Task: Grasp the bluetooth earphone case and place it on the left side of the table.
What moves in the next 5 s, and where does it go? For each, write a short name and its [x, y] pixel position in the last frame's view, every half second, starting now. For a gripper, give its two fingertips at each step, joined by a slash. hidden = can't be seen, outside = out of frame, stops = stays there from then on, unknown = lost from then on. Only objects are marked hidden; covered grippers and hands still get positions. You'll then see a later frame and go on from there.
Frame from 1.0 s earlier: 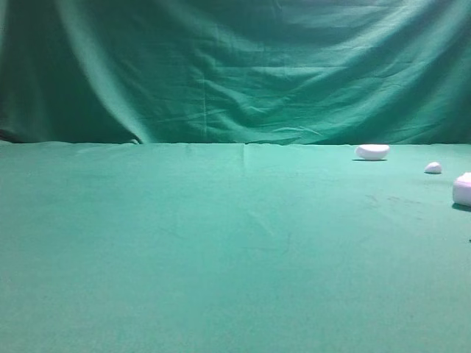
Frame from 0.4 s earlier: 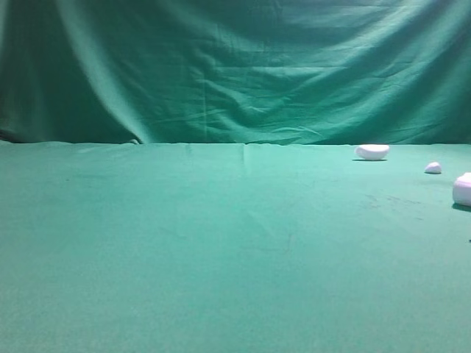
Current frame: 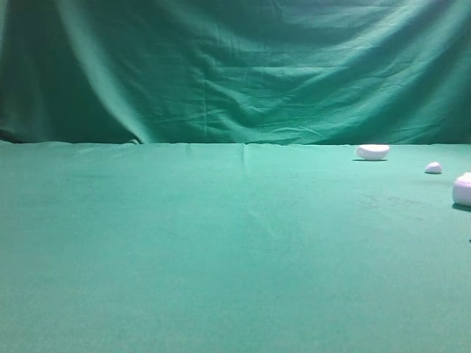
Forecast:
white earphone case: [464, 190] [464, 190] [464, 190] [464, 190] [464, 190] [464, 190] [439, 157] [407, 115] [306, 100] [99, 125] [16, 166]
black robot gripper: outside outside outside outside outside [434, 175]/[470, 175] [410, 147]/[452, 148] [380, 113]/[427, 114] [279, 102]/[331, 105] [72, 129]/[125, 133] [0, 161]/[51, 169]

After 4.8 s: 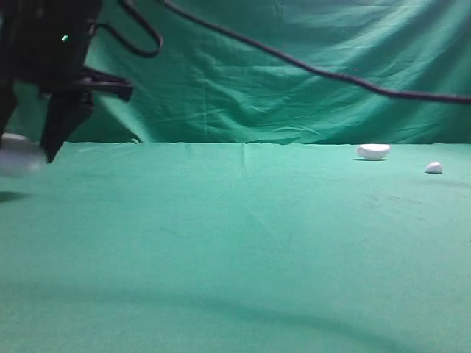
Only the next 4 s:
white earphone case: [19, 154] [11, 183] stops
black robot gripper: [0, 153]/[49, 162] [0, 174]/[55, 179] [0, 11]/[18, 16] outside outside outside outside outside outside

